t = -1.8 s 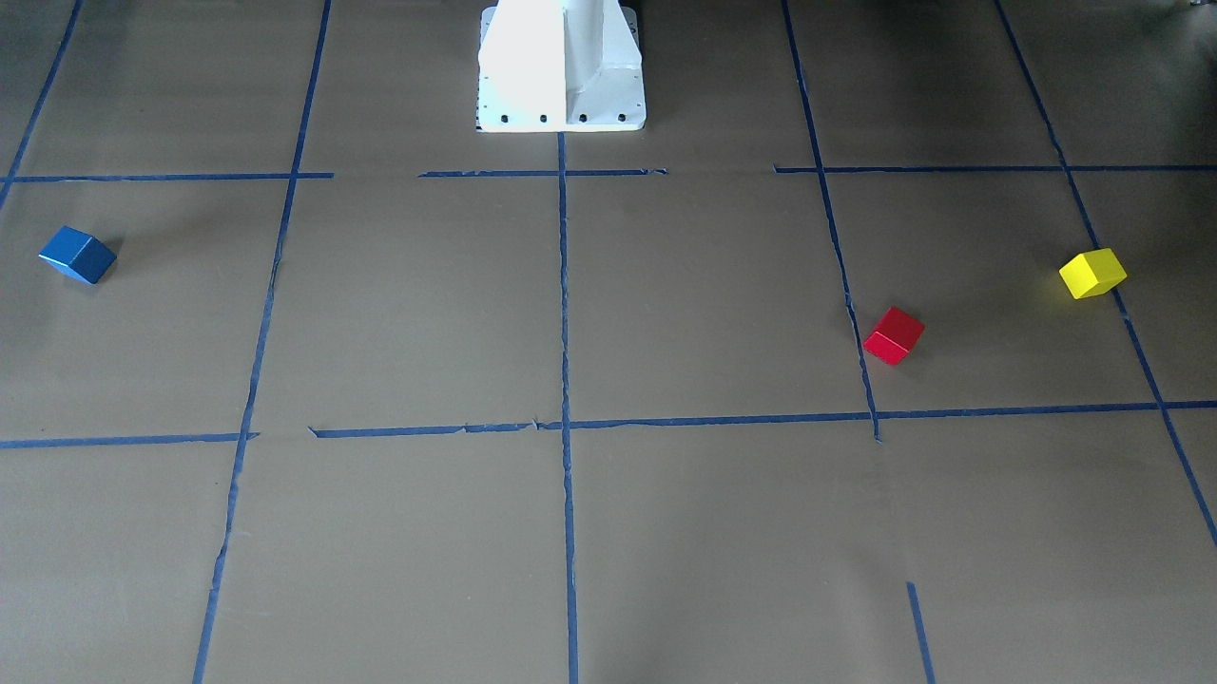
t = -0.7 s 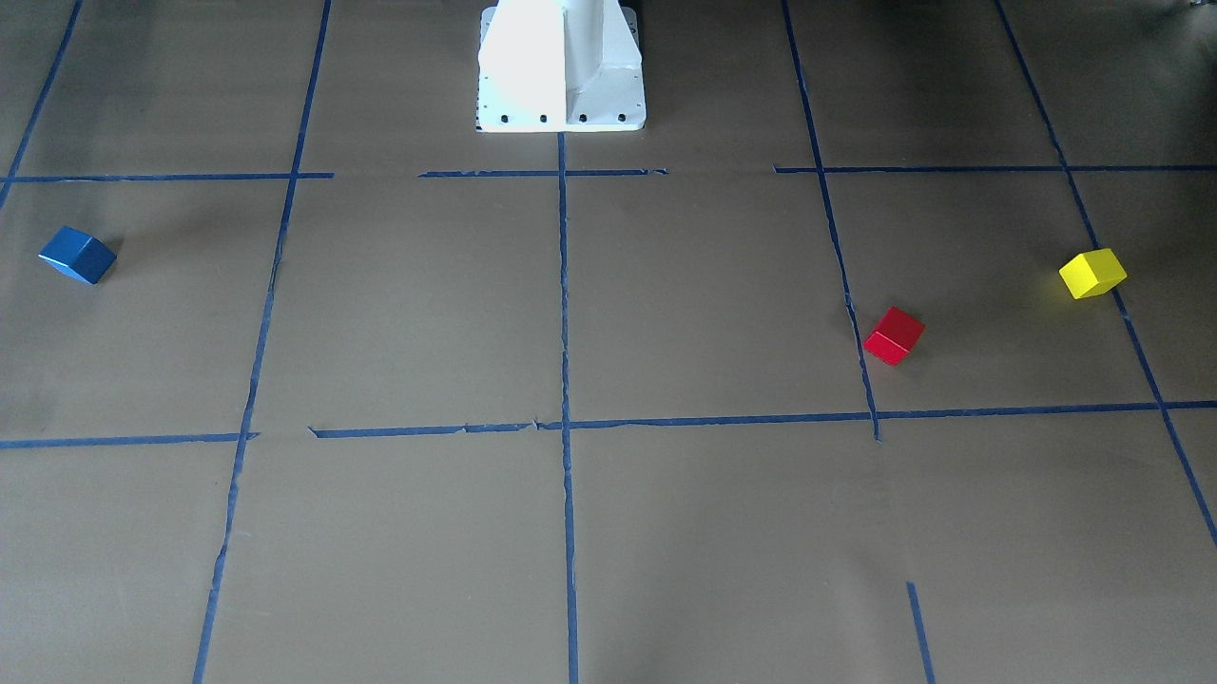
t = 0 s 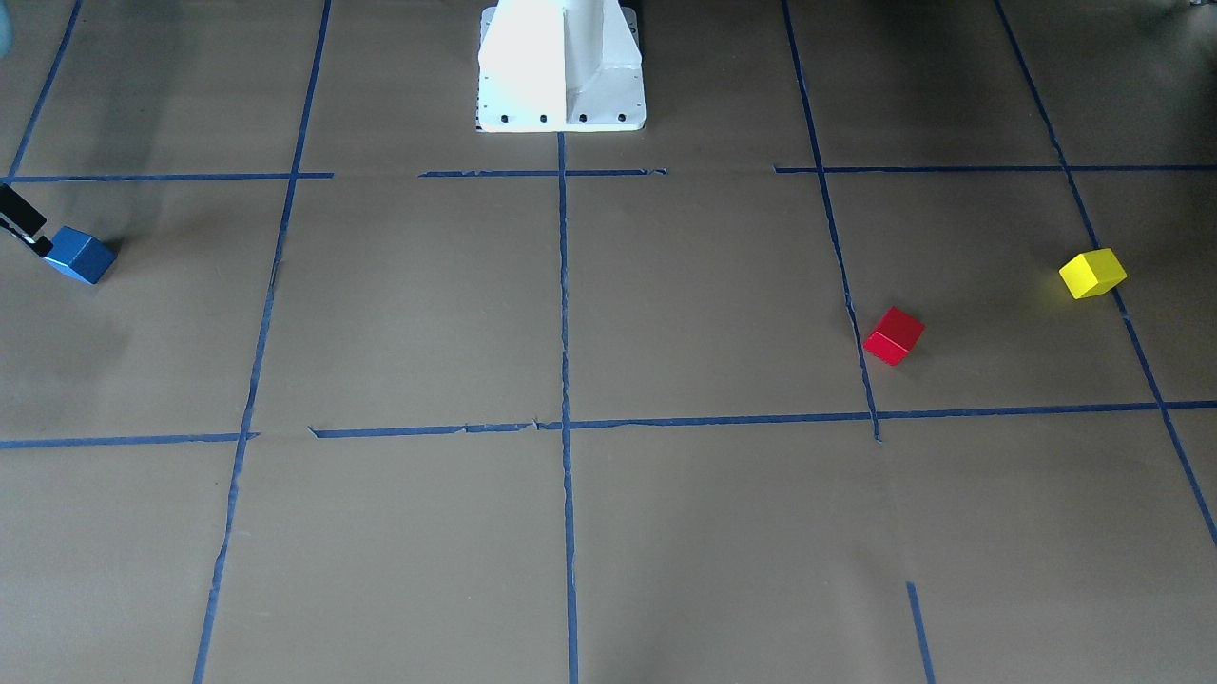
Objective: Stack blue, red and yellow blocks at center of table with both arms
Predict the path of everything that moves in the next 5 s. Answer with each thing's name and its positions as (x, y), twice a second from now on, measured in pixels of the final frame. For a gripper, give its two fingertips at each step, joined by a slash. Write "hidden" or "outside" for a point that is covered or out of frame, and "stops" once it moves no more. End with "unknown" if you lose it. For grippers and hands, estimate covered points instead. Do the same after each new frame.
blue block: (78, 255) (78, 255) (78, 255) (78, 255) (78, 255) (152, 267) (267, 286) (382, 305) (488, 319) (565, 328) (571, 328)
robot's right gripper: (36, 263)/outside (66, 261)/(4, 250) (84, 260)/(21, 249) (105, 265)/(42, 256) (87, 284)/(41, 276) (102, 278)/(64, 274) (196, 292)/(157, 295) (395, 321)/(353, 328) (545, 350)/(504, 354) (588, 345)/(549, 348) (597, 348)/(558, 350)

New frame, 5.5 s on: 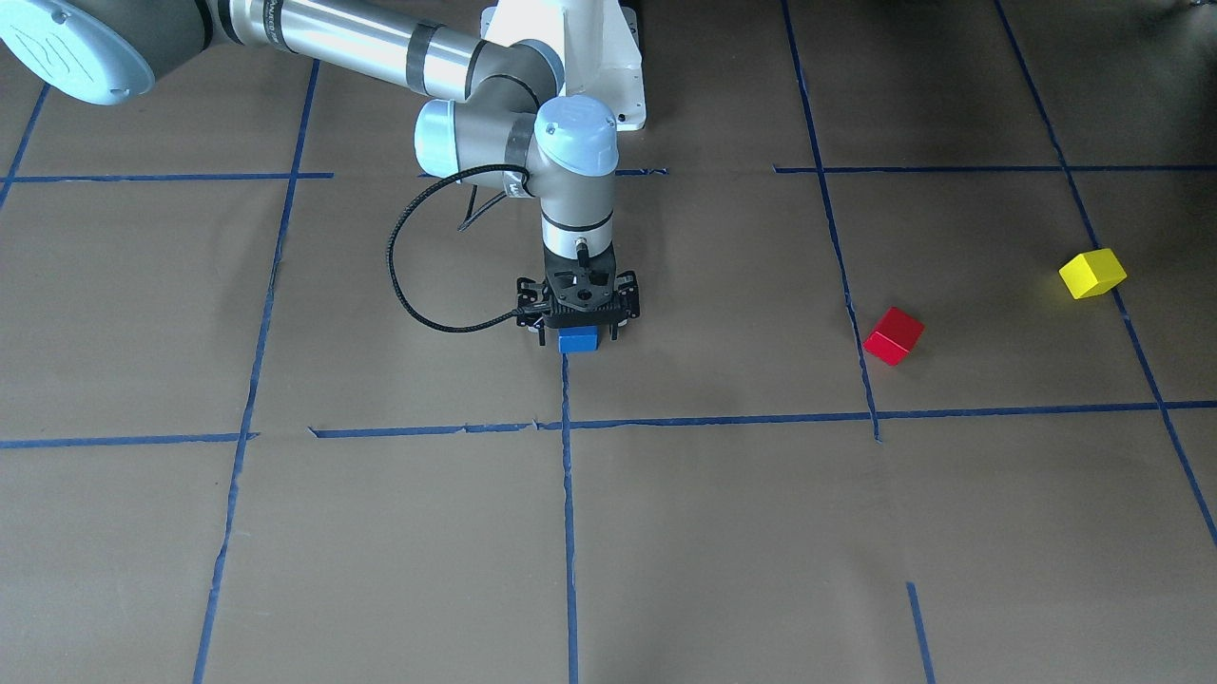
robot's left gripper: outside outside outside outside outside outside outside (1158, 284)/(1087, 262) (1015, 305)/(951, 272) (945, 326)/(882, 296) (934, 343)/(873, 315)
robot's right gripper: (610, 341)/(545, 347) (570, 355)/(495, 363) (357, 428)/(268, 446) (3, 435)/outside outside outside stops

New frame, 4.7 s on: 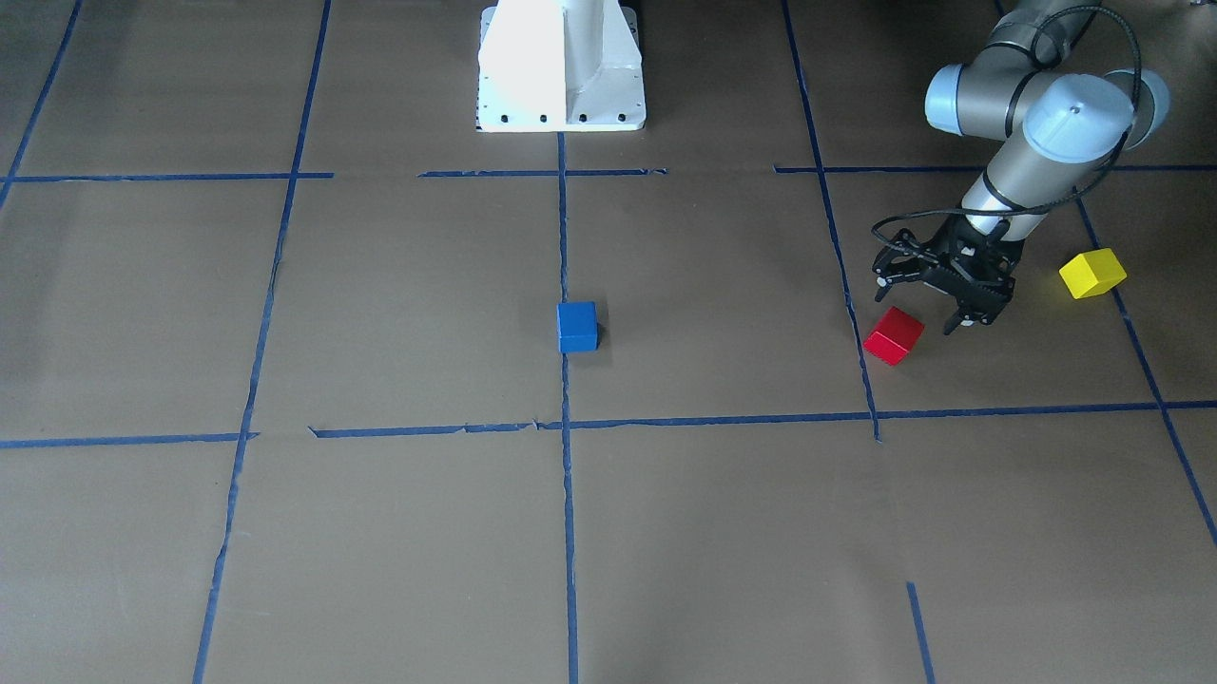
red block: (894, 336) (894, 336) (891, 336) (884, 334) (791, 333) (707, 319) (624, 304) (566, 296) (571, 300) (575, 305) (578, 308)
robot's left gripper: (939, 334)/(877, 304) (928, 347)/(868, 319) (910, 348)/(861, 324) (888, 343)/(853, 326) (808, 339)/(771, 331) (689, 306)/(649, 306) (600, 286)/(560, 288) (584, 297)/(544, 300) (591, 307)/(551, 310) stops

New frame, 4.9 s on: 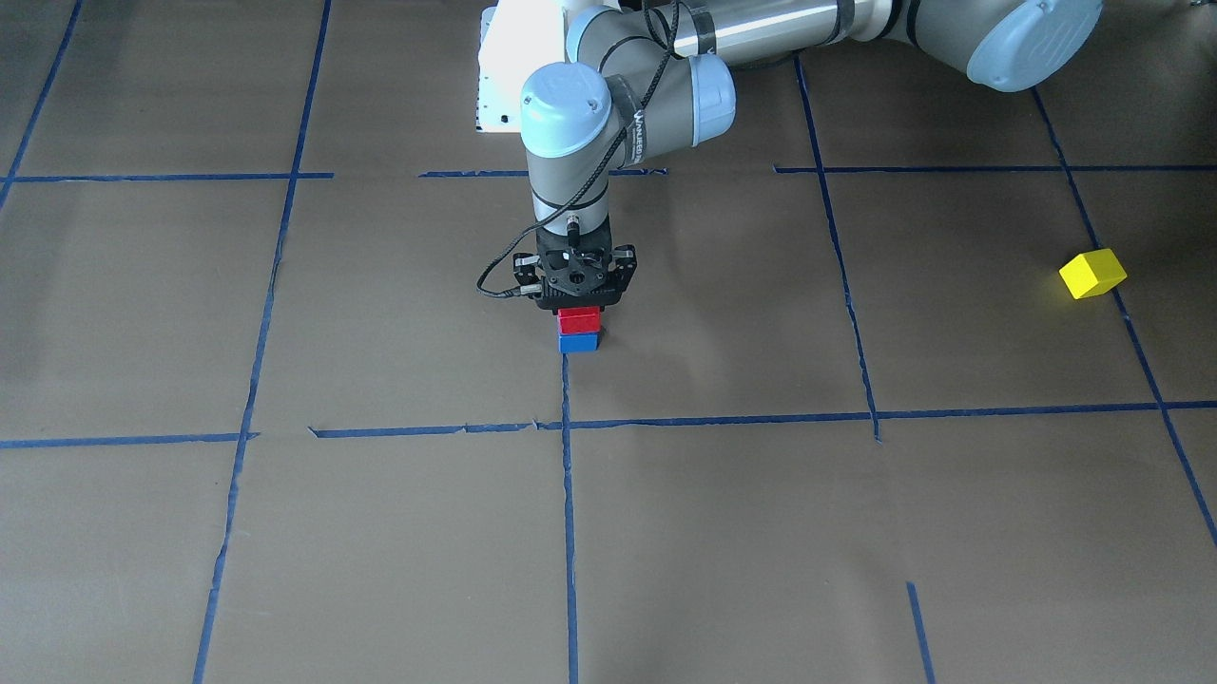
robot's left gripper: (597, 309)/(557, 312) (598, 309)/(558, 312) (600, 308)/(554, 311) (613, 304)/(545, 305) (742, 298)/(667, 287) (972, 272)/(897, 263) (1105, 244)/(1040, 244) (1125, 253)/(1070, 257) (1127, 253)/(1075, 259) (1126, 265)/(1074, 272) (1109, 277)/(1079, 282)

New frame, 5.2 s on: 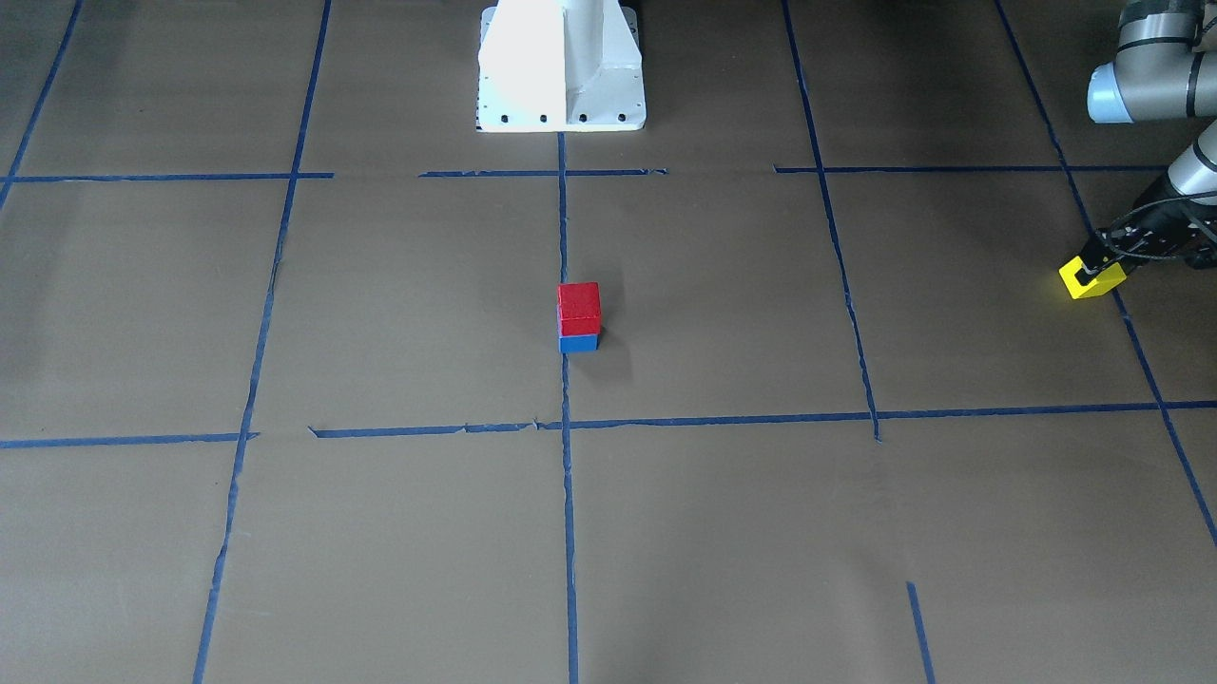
yellow block: (1092, 274) (1050, 279) (977, 285) (841, 291) (735, 287) (629, 283) (588, 283) (584, 285) stops
robot's left gripper: (1108, 278)/(1078, 282) (1091, 284)/(1059, 286) (1004, 291)/(966, 290) (863, 297)/(818, 296) (702, 271)/(656, 272) (618, 286)/(574, 290) (603, 290)/(560, 294) (604, 292)/(560, 296) (601, 294)/(558, 298) (602, 294)/(557, 299) (615, 288)/(541, 296)

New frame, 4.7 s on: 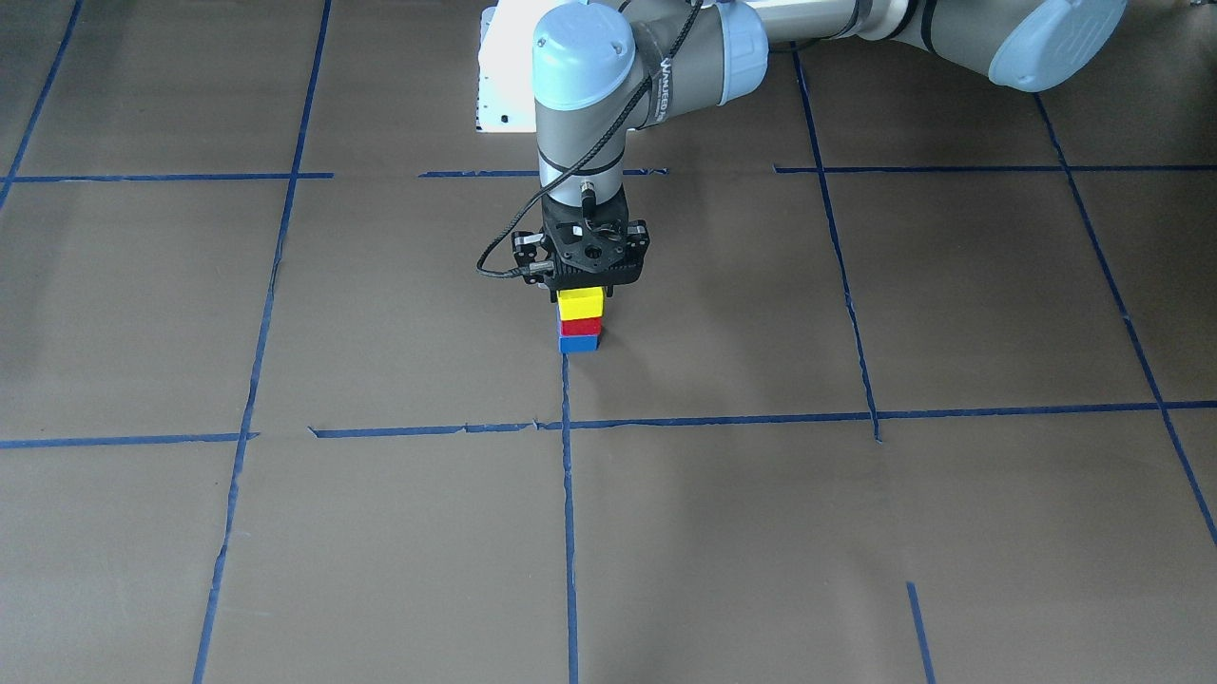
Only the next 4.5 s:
robot's left gripper: (604, 294)/(555, 299) (617, 287)/(541, 294) (723, 289)/(645, 288) (977, 309)/(895, 295) outside/(1139, 255) outside/(1209, 209) stops

